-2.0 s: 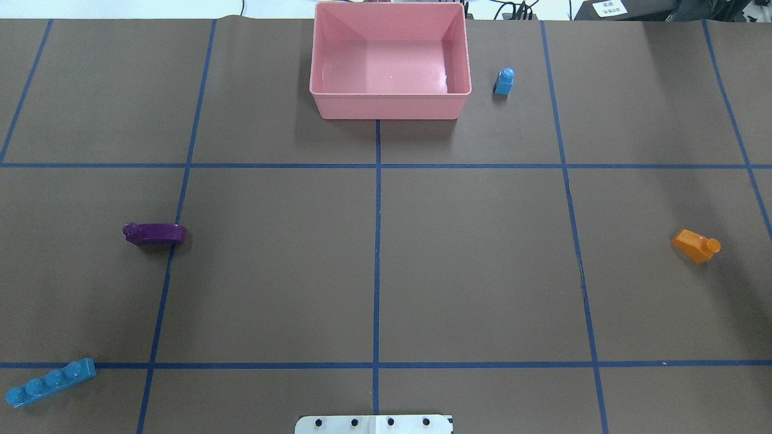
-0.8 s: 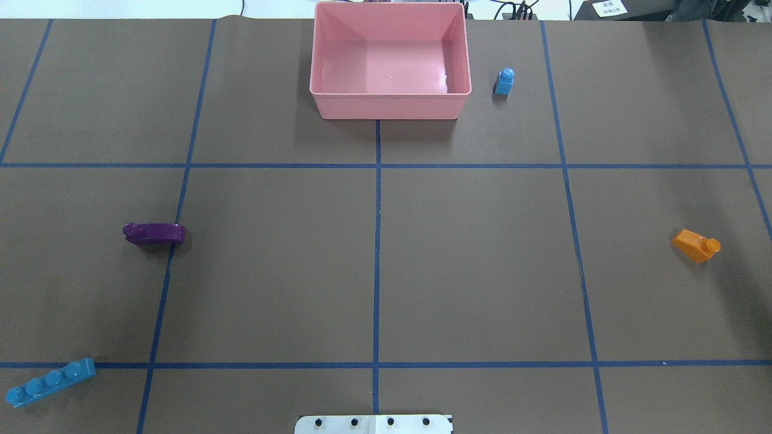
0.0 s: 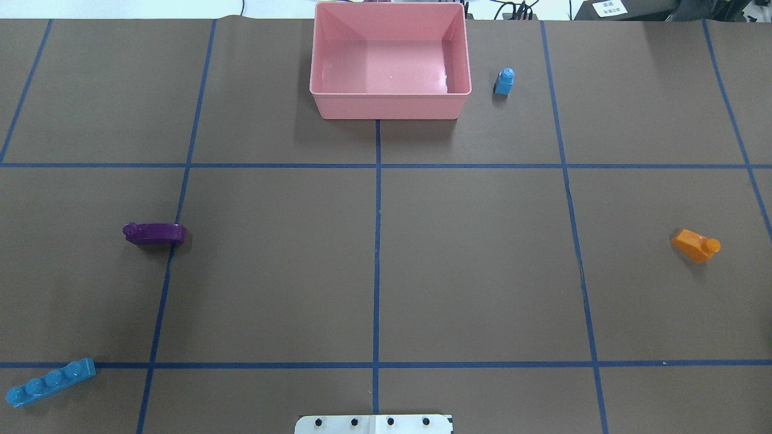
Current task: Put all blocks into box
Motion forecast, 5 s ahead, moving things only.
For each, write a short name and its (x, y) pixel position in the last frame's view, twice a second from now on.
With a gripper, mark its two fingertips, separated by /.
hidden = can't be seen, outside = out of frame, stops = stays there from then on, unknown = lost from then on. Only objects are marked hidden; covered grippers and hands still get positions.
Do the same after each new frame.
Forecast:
green block: hidden hidden hidden hidden hidden hidden hidden (716, 133) (585, 56) (479, 13) (427, 29)
robot's left gripper: outside outside outside outside outside outside outside/(11, 181) (45, 230)/(85, 246) (42, 300)/(71, 336) (24, 339)/(43, 382) (32, 363)/(46, 409)
robot's right gripper: outside outside outside outside outside outside outside (708, 135)/(723, 139) (569, 53)/(584, 59) (468, 9)/(484, 17) (416, 17)/(430, 26)

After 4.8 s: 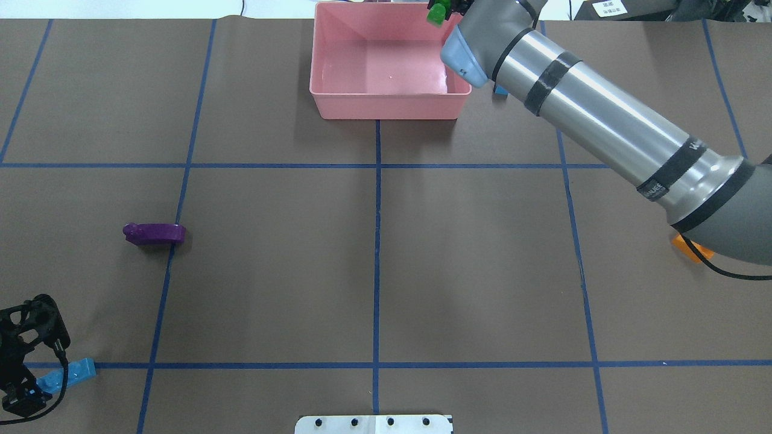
green block: (438, 12) (416, 47) (408, 66) stops
long blue block: (51, 382) (51, 382) (51, 382) (51, 382) (67, 360) (115, 269) (196, 185) (299, 122) (356, 89) (379, 69) (372, 74)
robot's left gripper: (29, 355)/(45, 399) (34, 367)/(47, 414) (35, 366)/(47, 410) (37, 371)/(46, 405) (54, 368)/(60, 384) (95, 274)/(107, 286) (193, 191)/(210, 195) (302, 131)/(320, 127) (358, 95)/(375, 89) (373, 77)/(389, 71) (372, 69)/(387, 63)
robot's right gripper: (431, 8)/(446, 17) (407, 19)/(427, 31) outside/(440, 22) outside/(519, 16) (552, 7)/(591, 28) (627, 77)/(667, 85) (657, 161)/(693, 158) (657, 231)/(687, 217) (668, 256)/(695, 234) (683, 270)/(707, 250) (690, 267)/(700, 259)

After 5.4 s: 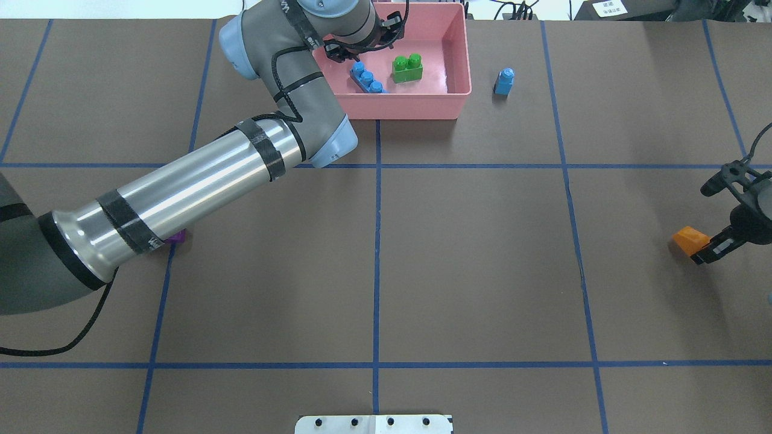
orange block: (696, 244) (635, 154) (539, 68) (450, 30) (431, 56) (414, 80) (417, 93) stops
purple block: (154, 234) (154, 234) (154, 234) (154, 234) (154, 234) (154, 234) (154, 234) (155, 233) (161, 221) (223, 152) (290, 87)
robot's left gripper: (361, 57)/(388, 46) (329, 69)/(373, 57) (227, 128)/(271, 135) (147, 173)/(184, 198) (133, 185)/(158, 222) (144, 206)/(154, 246) (146, 214)/(150, 254) (146, 218)/(149, 255) (152, 218)/(155, 234) (208, 150)/(219, 164) (282, 86)/(298, 94)
robot's right gripper: (693, 260)/(703, 252) (634, 174)/(648, 168) (513, 65)/(530, 66) (439, 40)/(454, 45) (416, 49)/(431, 56) (402, 53)/(427, 64) (415, 16)/(456, 34) (463, 2)/(504, 17) (509, 18)/(550, 28) (511, 54)/(551, 62) (502, 73)/(541, 79)

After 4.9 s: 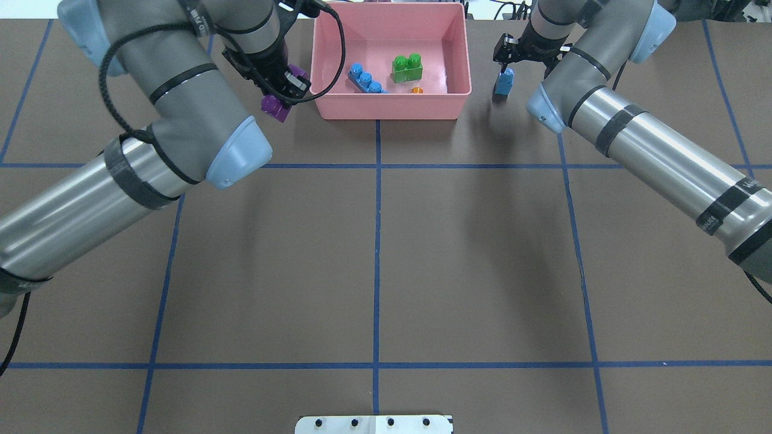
purple block: (283, 94) (314, 60) (328, 45) (331, 56) (332, 72) stops
small blue block: (504, 82) (504, 82) (504, 82) (505, 80) (506, 79) (474, 50) (439, 20) (405, 84) stops
robot's left gripper: (270, 97)/(286, 107) (306, 60)/(322, 66) (321, 46)/(337, 50) (332, 37)/(348, 41) (322, 16)/(365, 28) (255, 23)/(298, 41) (127, 32)/(172, 46) (7, 76)/(57, 89) outside outside outside
robot's right gripper: (503, 71)/(543, 77) (495, 78)/(533, 84) (489, 81)/(527, 86) (487, 83)/(523, 87) (497, 84)/(512, 86) (489, 23)/(504, 26) (428, 26)/(443, 31) (414, 58)/(447, 67) (500, 65)/(549, 72) (663, 100)/(717, 102) outside

